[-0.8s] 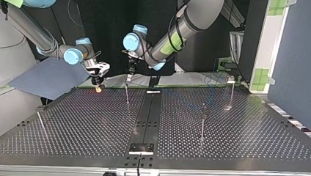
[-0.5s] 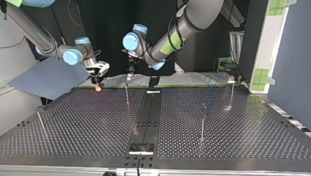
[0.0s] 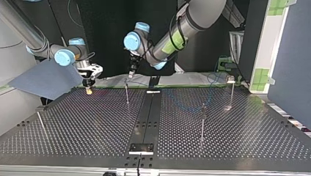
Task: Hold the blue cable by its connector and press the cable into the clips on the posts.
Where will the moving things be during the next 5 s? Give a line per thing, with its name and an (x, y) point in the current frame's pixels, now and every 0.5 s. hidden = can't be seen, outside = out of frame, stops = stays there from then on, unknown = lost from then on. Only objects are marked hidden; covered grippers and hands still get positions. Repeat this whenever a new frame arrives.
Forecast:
robot's left gripper: (132, 75) (132, 75) (137, 75) (142, 72) (149, 64) (155, 54) (161, 48) stops
robot's right gripper: (92, 89) (92, 90) (92, 89) (93, 89) (92, 91) (87, 98) stops

